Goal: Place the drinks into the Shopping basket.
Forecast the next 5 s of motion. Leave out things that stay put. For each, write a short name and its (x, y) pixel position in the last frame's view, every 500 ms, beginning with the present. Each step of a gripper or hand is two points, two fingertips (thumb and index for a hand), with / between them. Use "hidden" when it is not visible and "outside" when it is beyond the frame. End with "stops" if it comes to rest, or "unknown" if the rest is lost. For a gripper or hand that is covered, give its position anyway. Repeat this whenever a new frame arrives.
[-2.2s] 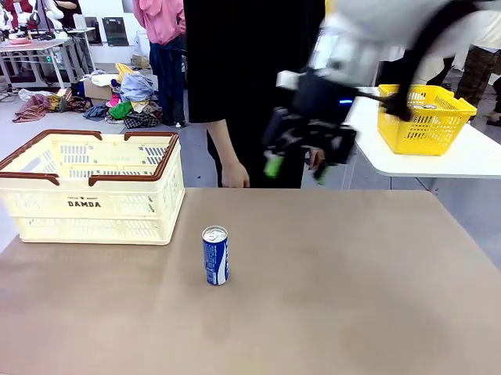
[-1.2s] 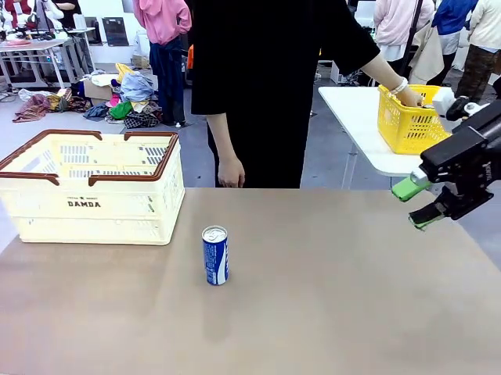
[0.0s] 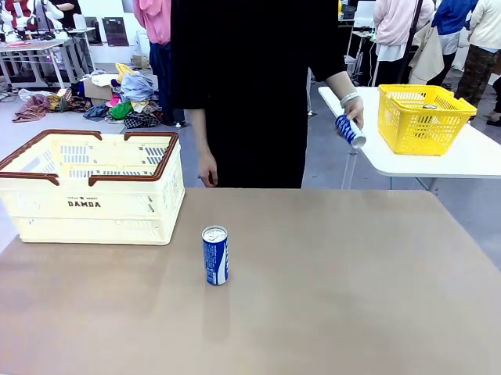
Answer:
blue and white drink can: (351, 131) (344, 152) (303, 230) (298, 249) (292, 268) (287, 288) stops
hand on the left: (214, 184)/(210, 187) (209, 182)/(204, 184) (205, 178)/(200, 181) (206, 178)/(201, 180) (207, 177)/(202, 180) (208, 177)/(204, 179) (223, 185)/(217, 187) (226, 184)/(221, 187) (224, 187)/(218, 191) (225, 186)/(219, 191) outside
hand on the right: (341, 125)/(359, 130) (331, 138)/(354, 147) (295, 216)/(318, 236) (294, 200)/(311, 216) (293, 185)/(304, 197) (291, 170)/(297, 177) (313, 177)/(318, 180) (304, 186)/(311, 189) (321, 187)/(326, 191) (314, 187)/(321, 191) (304, 185)/(310, 189)
robot's left gripper: outside outside (146, 175)/(108, 183) (199, 232)/(162, 232) (35, 114)/(9, 146) outside (36, 82)/(15, 121) (157, 168)/(118, 184) (212, 243)/(170, 243) (225, 257)/(181, 258) (224, 253)/(180, 256)

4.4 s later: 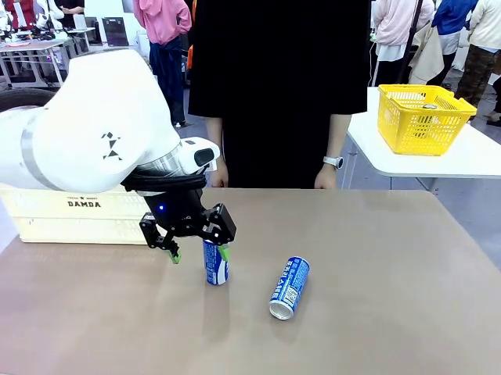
blue and white drink can: (215, 255) (215, 255) (215, 255) (215, 255) (215, 255) (215, 255) (215, 251) (213, 239) (211, 228) (168, 140) (119, 105)
hand on the left: (225, 186)/(219, 191) outside outside outside outside outside outside outside outside (208, 186)/(201, 190) (208, 186)/(201, 189)
hand on the right: (316, 187)/(323, 191) (306, 185)/(312, 189) (296, 183)/(301, 187) (287, 182)/(292, 185) (287, 183)/(292, 186) (288, 184)/(293, 187) (289, 185)/(294, 188) (289, 186)/(294, 189) (289, 186)/(294, 189) (291, 186)/(297, 189) (292, 186)/(299, 189)
robot's left gripper: (225, 257)/(181, 259) (225, 254)/(181, 256) (227, 243)/(184, 245) (233, 251)/(192, 250) (233, 255)/(192, 254) (235, 253)/(195, 249) (235, 255)/(196, 252) (229, 257)/(205, 254) (228, 245)/(204, 242) (174, 113)/(148, 112) (128, 104)/(103, 104)

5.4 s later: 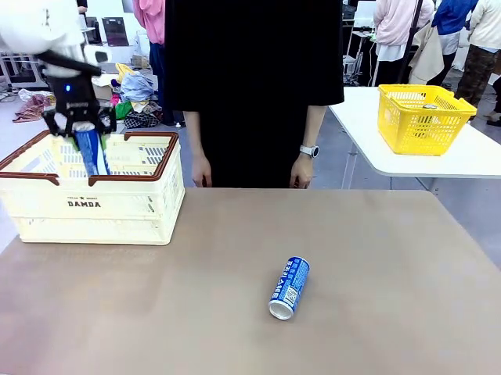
blue and white drink can: (92, 153) (88, 177) (90, 174) (103, 180) (109, 186) (112, 192) (124, 205) (131, 213) stops
hand on the left: (209, 186)/(201, 189) (209, 186)/(201, 189) (209, 186)/(201, 189) (209, 186)/(201, 189) (209, 186)/(201, 189) (208, 185)/(200, 189) (206, 182)/(199, 185) (204, 179)/(199, 181) (203, 181)/(197, 183) (202, 181)/(196, 182) (201, 177)/(196, 182)
robot's left gripper: (104, 149)/(80, 151) (102, 172)/(79, 176) (104, 168)/(80, 171) (117, 174)/(96, 176) (122, 182)/(102, 182) (122, 186)/(102, 186) (126, 180)/(95, 180) (128, 157)/(96, 161) (106, 126)/(80, 151) outside/(2, 133) outside

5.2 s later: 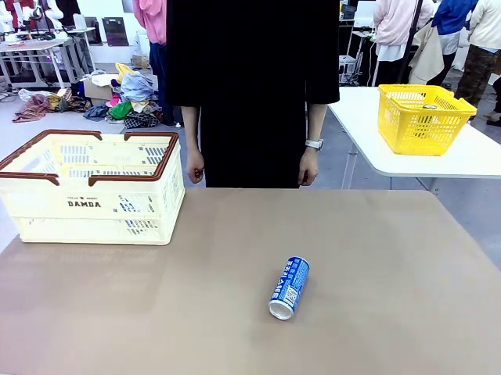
green and white soda can: (425, 125) (425, 125) (425, 125) (425, 125) (425, 125) (424, 124) (402, 128) (347, 141) (275, 195) (217, 260) (191, 288)
hand on the left: (201, 175)/(196, 182) (201, 174)/(197, 181) (202, 176)/(198, 184) (217, 182)/(213, 187) (245, 185)/(240, 189) (253, 183)/(248, 188) (245, 183)/(240, 187) outside (205, 172)/(201, 177) outside (200, 158)/(197, 163)
hand on the right: (300, 183)/(305, 185) (299, 183)/(303, 186) (298, 184)/(304, 186) (307, 173)/(313, 175) (362, 134)/(371, 133) (423, 100)/(437, 97) (395, 114)/(412, 114) (340, 130)/(360, 135) (270, 184)/(289, 198) (212, 242)/(236, 256) (191, 259)/(217, 269)
robot's left gripper: outside outside outside outside (144, 160)/(118, 195) (241, 273)/(201, 273) (241, 270)/(202, 272) (292, 289)/(246, 279) (303, 267)/(258, 259) (182, 187)/(138, 196) outside

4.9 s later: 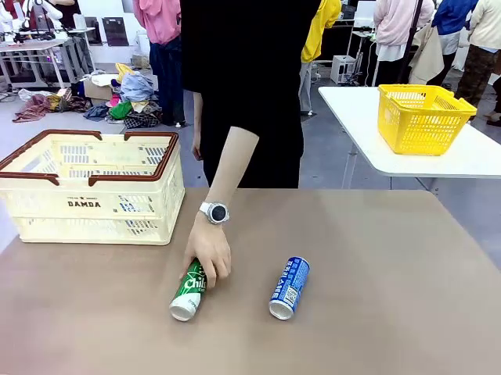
blue and white drink can: (290, 288) (290, 288) (290, 288) (290, 288) (290, 288) (290, 288) (290, 288) (290, 288) (289, 283) (288, 275) (287, 266)
hand on the left: (200, 155)/(198, 160) (198, 168)/(195, 172) (210, 180)/(207, 184) (216, 183)/(211, 187) (220, 185)/(214, 188) outside outside outside outside outside outside
hand on the right: (182, 277)/(211, 287) (229, 187)/(244, 197) (311, 180)/(315, 183) (313, 184)/(318, 187) (313, 186)/(319, 190) (312, 186)/(318, 189) outside outside outside outside outside
robot's left gripper: outside outside outside (95, 124)/(55, 160) (262, 201)/(212, 206) (310, 273)/(267, 266) (316, 280)/(277, 266) (314, 292)/(277, 277) (313, 301)/(277, 286) (304, 298)/(283, 289) (302, 278)/(281, 269)

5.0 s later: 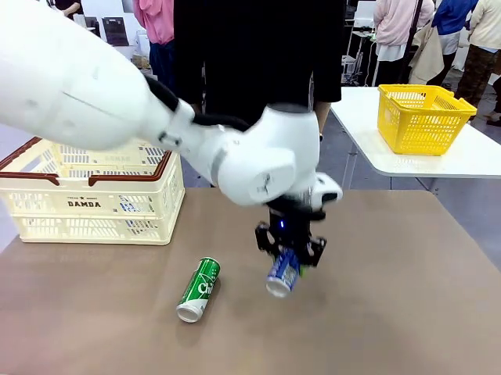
blue and white drink can: (287, 266) (240, 167) (230, 156) (214, 131) (76, 105) (38, 125) (51, 132) (64, 147) (75, 165) (76, 176) (77, 180)
robot's left gripper: (302, 278)/(281, 269) (263, 181)/(236, 176) (258, 178)/(231, 174) (223, 130)/(198, 132) (90, 113)/(68, 116) (58, 131)/(36, 134) (68, 134)/(45, 137) (85, 150)/(65, 151) (88, 175)/(69, 175) (91, 188)/(73, 188) (92, 184)/(74, 184)

